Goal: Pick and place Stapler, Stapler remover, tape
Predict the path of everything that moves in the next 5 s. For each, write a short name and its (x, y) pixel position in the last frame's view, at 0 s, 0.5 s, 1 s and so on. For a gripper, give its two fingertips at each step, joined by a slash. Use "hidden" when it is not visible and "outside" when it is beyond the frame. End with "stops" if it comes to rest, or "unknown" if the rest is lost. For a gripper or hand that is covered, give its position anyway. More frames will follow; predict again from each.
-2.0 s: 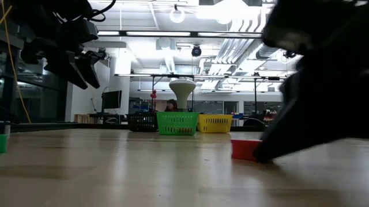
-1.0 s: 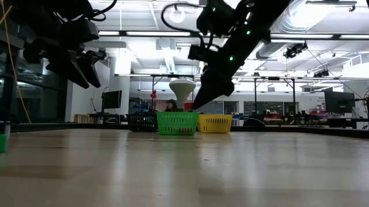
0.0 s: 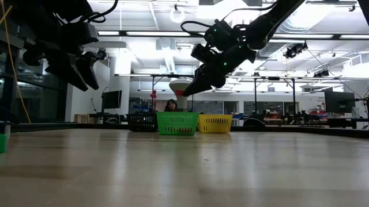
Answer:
robot's right gripper: (184, 94)/(184, 94) (181, 100)/(181, 100) (183, 102)/(183, 103) (180, 97)/(181, 98) (181, 99)/(182, 100) (182, 99)/(182, 100) (182, 97)/(183, 97) (189, 85)/(189, 86) (198, 96)/(198, 96) (216, 100)/(214, 101) (225, 96)/(222, 97)

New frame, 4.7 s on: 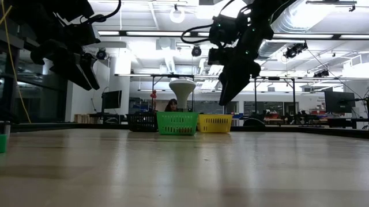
robot's left gripper: (98, 87)/(90, 88) (96, 88)/(90, 88) (95, 92)/(90, 91) (90, 105)/(82, 101) (77, 107)/(73, 101) (61, 107)/(63, 98) (38, 105)/(47, 97) (12, 111)/(29, 107) outside/(8, 130) outside outside
robot's right gripper: (224, 104)/(222, 104) (229, 89)/(226, 90) (245, 76)/(240, 77) (249, 76)/(243, 77) (258, 84)/(250, 85) (267, 92)/(257, 92) (269, 94)/(259, 94) (277, 92)/(264, 94) (287, 94)/(272, 97) (297, 93)/(279, 95) (297, 92)/(279, 95)

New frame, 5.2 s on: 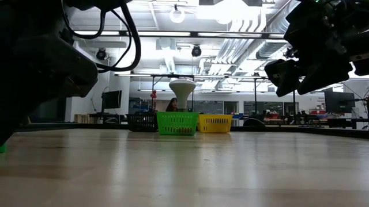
green tape roll: (2, 143) (4, 144) (64, 131) (124, 118) (146, 112) (158, 109) (168, 108) (171, 110) hidden hidden hidden
robot's left gripper: outside outside (11, 150)/(14, 151) (120, 119)/(122, 121) (156, 117)/(157, 118) (164, 108)/(164, 109) (162, 109)/(162, 110) (170, 106)/(170, 107) (172, 112)/(171, 114) (166, 102)/(163, 104) (142, 94)/(136, 95)
robot's right gripper: (297, 92)/(279, 95) (298, 93)/(279, 95) (298, 93)/(279, 95) (278, 84)/(263, 86) (267, 83)/(256, 83) (257, 83)/(250, 82) stops

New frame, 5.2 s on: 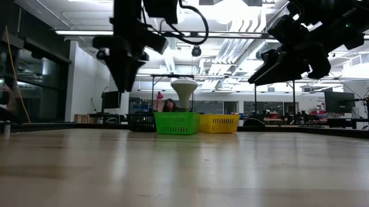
robot's left gripper: (129, 91)/(122, 92) (96, 76)/(90, 78) (11, 57)/outside outside outside outside outside outside outside outside (91, 56)/(91, 56)
robot's right gripper: (255, 84)/(249, 83) (256, 83)/(250, 82) (263, 89)/(255, 88) (271, 92)/(261, 92) (275, 93)/(264, 94) (275, 93)/(264, 95) (275, 93)/(264, 95) (276, 94)/(265, 96) (279, 97)/(267, 98) stops

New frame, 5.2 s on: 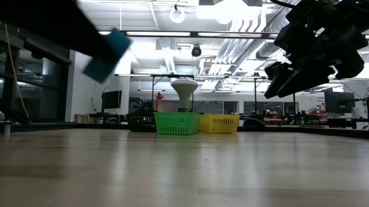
blue tape roll: (107, 55) (156, 58) (204, 60) (230, 68) (230, 75) (232, 62) (234, 50) (236, 46) (235, 45) (234, 54) (231, 66)
robot's left gripper: (117, 55)/(117, 54) (193, 58)/(195, 58) (225, 59)/(227, 60) (233, 72)/(234, 73) (232, 82)/(233, 83) (235, 62)/(236, 62) (238, 49)/(238, 49) (239, 46)/(239, 46) (239, 46)/(239, 46) (238, 49)/(239, 49) (219, 71)/(222, 74)
robot's right gripper: (278, 96)/(267, 97) (276, 94)/(265, 95) (277, 95)/(265, 95) (270, 100)/(261, 97) (268, 86)/(261, 83) (256, 58)/(249, 57) (245, 49)/(240, 47) (235, 44)/(231, 43) (232, 47)/(230, 45) (231, 50)/(231, 50) (232, 66)/(232, 65)

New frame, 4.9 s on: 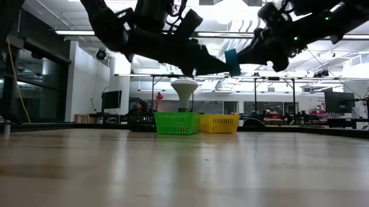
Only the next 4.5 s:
blue tape roll: (233, 63) (224, 77) (215, 92) (207, 105) (207, 107) (206, 110) stops
robot's left gripper: (228, 66)/(232, 68) (192, 75)/(192, 79) (168, 83)/(168, 87) (162, 78)/(161, 82) (163, 76)/(163, 79) stops
robot's right gripper: (231, 62)/(231, 61) (232, 73)/(232, 73) (215, 90)/(215, 90) (206, 101)/(206, 100) (205, 105)/(205, 103) (205, 107)/(204, 105) (205, 106)/(204, 102) (206, 107)/(205, 103) (206, 108)/(205, 104) (208, 98)/(208, 94)

